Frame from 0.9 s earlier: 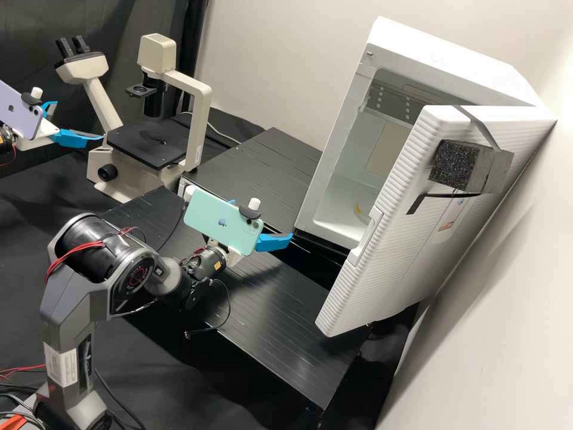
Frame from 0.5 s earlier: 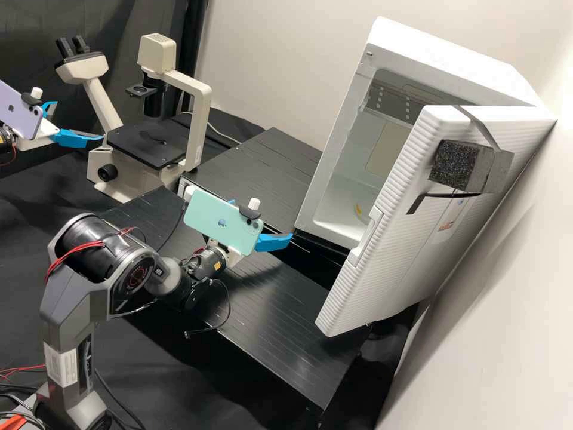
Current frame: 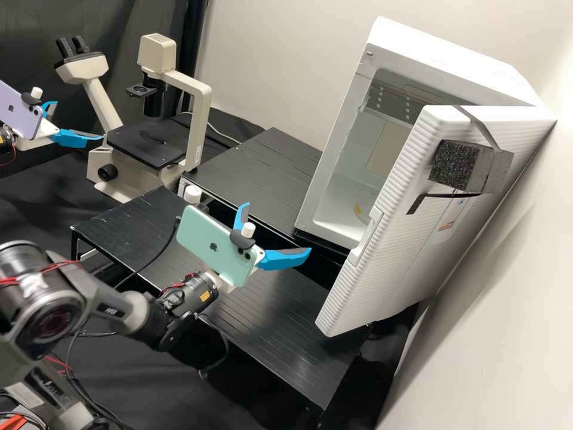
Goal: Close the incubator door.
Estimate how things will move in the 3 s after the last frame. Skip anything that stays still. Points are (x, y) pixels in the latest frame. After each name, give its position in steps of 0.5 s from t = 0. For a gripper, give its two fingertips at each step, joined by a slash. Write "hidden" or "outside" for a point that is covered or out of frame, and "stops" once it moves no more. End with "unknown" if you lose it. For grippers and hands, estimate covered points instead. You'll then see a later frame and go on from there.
white ribbed incubator door: (433, 215) (433, 215) (433, 215) (431, 213) (427, 204) (422, 183) (418, 170)
right gripper: (311, 248)/(249, 202) (329, 273)/(262, 202) (368, 317)/(314, 242) (364, 299)/(311, 226) (351, 270)/(296, 204) (326, 225)/(262, 170) (311, 198)/(241, 150)

